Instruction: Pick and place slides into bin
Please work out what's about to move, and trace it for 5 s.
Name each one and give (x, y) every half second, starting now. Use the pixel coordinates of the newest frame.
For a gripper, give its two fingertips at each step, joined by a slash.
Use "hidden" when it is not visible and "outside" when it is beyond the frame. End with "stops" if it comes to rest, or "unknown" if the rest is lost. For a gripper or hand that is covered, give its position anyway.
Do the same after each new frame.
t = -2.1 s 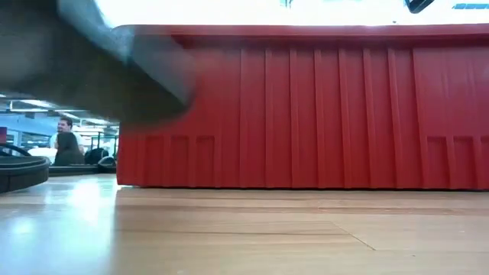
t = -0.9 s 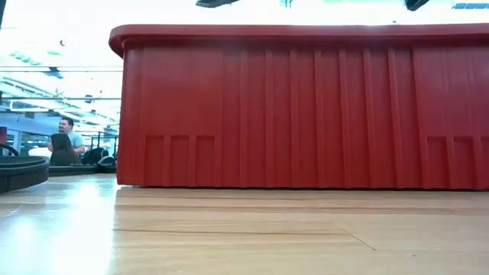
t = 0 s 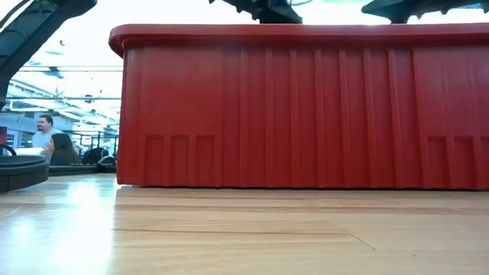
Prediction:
black slide sandal with white trim: hidden hidden hidden (315, 24) (313, 23) (310, 21) hidden hidden hidden hidden (342, 16)
left gripper: (281, 61)/(300, 61) (281, 61)/(300, 61) (280, 61)/(300, 61) (280, 61)/(300, 61) (283, 58)/(303, 58) (287, 55)/(307, 55) (289, 54)/(309, 54) (289, 55)/(309, 55) (293, 50)/(309, 42) (300, 41)/(311, 19) (306, 35)/(311, 3)
right gripper: (378, 52)/(401, 53) (359, 65)/(378, 67) (337, 50)/(350, 53) (314, 35)/(323, 38) (307, 30)/(314, 33) (303, 27)/(311, 30) (310, 33)/(317, 36) (323, 46)/(331, 49) (330, 43)/(338, 46) (334, 30)/(340, 34) (336, 18)/(342, 23)

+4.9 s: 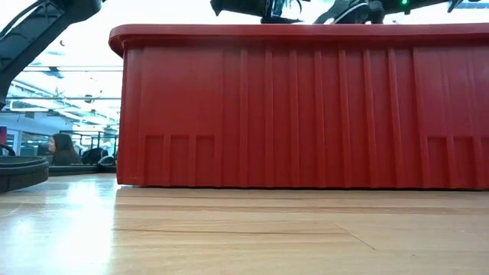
black slide sandal with white trim: (344, 18) (338, 13) (337, 12) (335, 12) (338, 13) (331, 10) (334, 13) (335, 18) (333, 25) hidden hidden
left gripper: (306, 34)/(312, 2) (306, 36)/(309, 8) (307, 35)/(312, 6) (308, 37)/(312, 11) (312, 32)/(316, 5) (313, 11)/(316, 3) (312, 17)/(316, 11) (311, 26)/(317, 18) (310, 46)/(321, 35) (293, 63)/(311, 56) (276, 76)/(297, 73)
right gripper: (336, 20)/(342, 24) (334, 13)/(340, 18) (333, 12)/(339, 17) (332, 12)/(338, 17) (332, 12)/(338, 17) (330, 9)/(338, 14) (325, 8)/(335, 21) (319, 14)/(333, 30) (327, 32)/(344, 45) (353, 53)/(370, 63) (368, 65)/(386, 70)

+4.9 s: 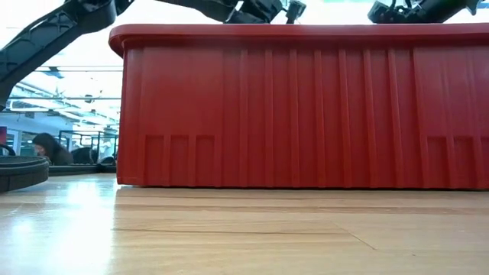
left gripper: (275, 76)/(296, 73) (279, 76)/(299, 73) (274, 83)/(292, 81) (272, 84)/(290, 82) (270, 83)/(288, 82) (267, 82)/(286, 81) (266, 90)/(283, 89) (264, 98)/(280, 98) (263, 103)/(278, 103) (264, 102)/(279, 102) (268, 94)/(285, 94)
right gripper: (367, 65)/(385, 70) (373, 63)/(391, 69) (376, 60)/(394, 66) (378, 58)/(397, 64) stops

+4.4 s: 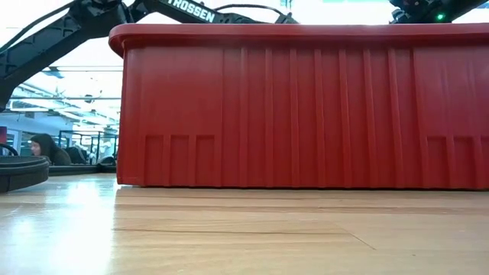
left gripper: (263, 103)/(278, 103) (267, 96)/(284, 95) (272, 88)/(290, 87) (275, 82)/(295, 81) outside outside outside outside outside outside outside
right gripper: (379, 58)/(397, 64) (380, 59)/(398, 65) (380, 59)/(398, 65) (384, 53)/(402, 58) (400, 22)/(416, 19) (394, 12)/(406, 8) (372, 17)/(381, 14) (360, 21)/(366, 19) (361, 24)/(367, 22) (362, 26)/(368, 24) (367, 32)/(374, 32)

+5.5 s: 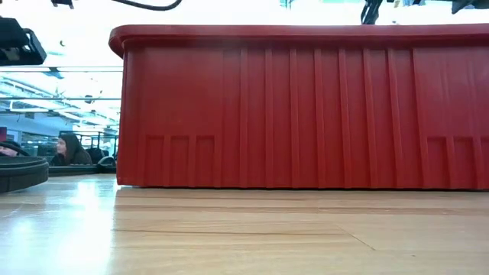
black slide sandal: (14, 171) (14, 171) (17, 165) (37, 119) (60, 21) hidden hidden hidden hidden (233, 21) hidden
left gripper: outside outside outside (19, 131)/(43, 124) outside outside outside outside outside (226, 41)/(238, 37) (224, 86)/(236, 84)
right gripper: (364, 29)/(371, 28) (363, 27)/(370, 26) (364, 26)/(371, 25) (364, 23)/(370, 23) (364, 22)/(370, 22) (362, 19)/(368, 19) (362, 17)/(368, 17) (370, 44)/(388, 46) (355, 49)/(372, 53) (344, 53)/(359, 57) (345, 48)/(360, 53)

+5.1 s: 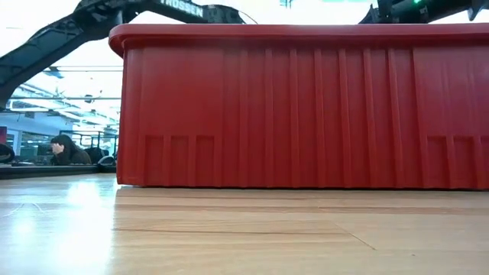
left gripper: (223, 95)/(235, 93) (224, 108)/(236, 107) (223, 123)/(236, 122) (219, 125)/(241, 124) (219, 115)/(249, 113) (219, 112)/(249, 110) outside outside (61, 53)/(87, 40) (0, 108)/(15, 102) outside

